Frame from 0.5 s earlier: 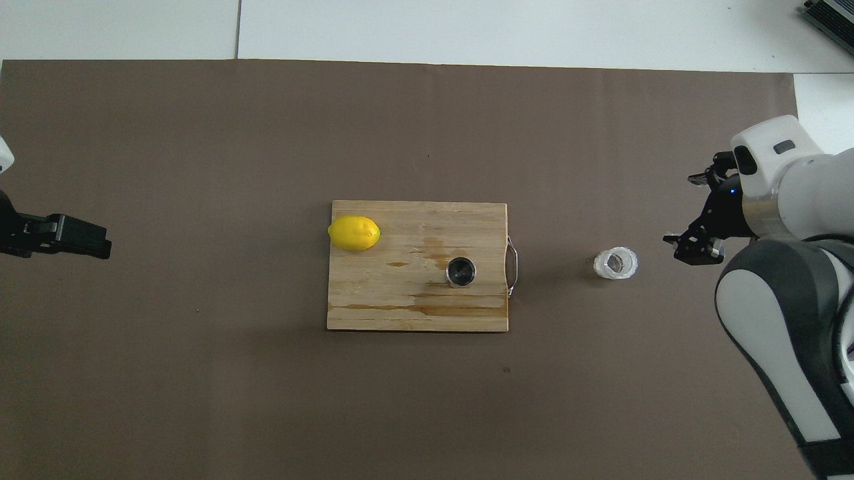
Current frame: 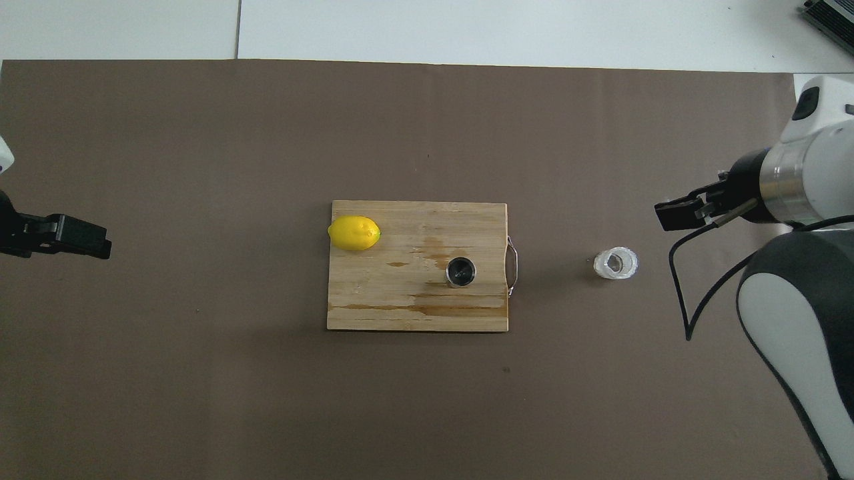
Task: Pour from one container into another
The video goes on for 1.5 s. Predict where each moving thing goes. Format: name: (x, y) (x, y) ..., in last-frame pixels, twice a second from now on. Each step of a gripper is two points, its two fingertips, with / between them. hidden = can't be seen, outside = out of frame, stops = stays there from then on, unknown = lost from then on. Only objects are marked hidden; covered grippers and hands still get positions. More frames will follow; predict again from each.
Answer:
robot's right gripper: (723, 180)/(662, 208) (777, 201)/(704, 193) (792, 233)/(718, 220) (780, 243)/(707, 234)

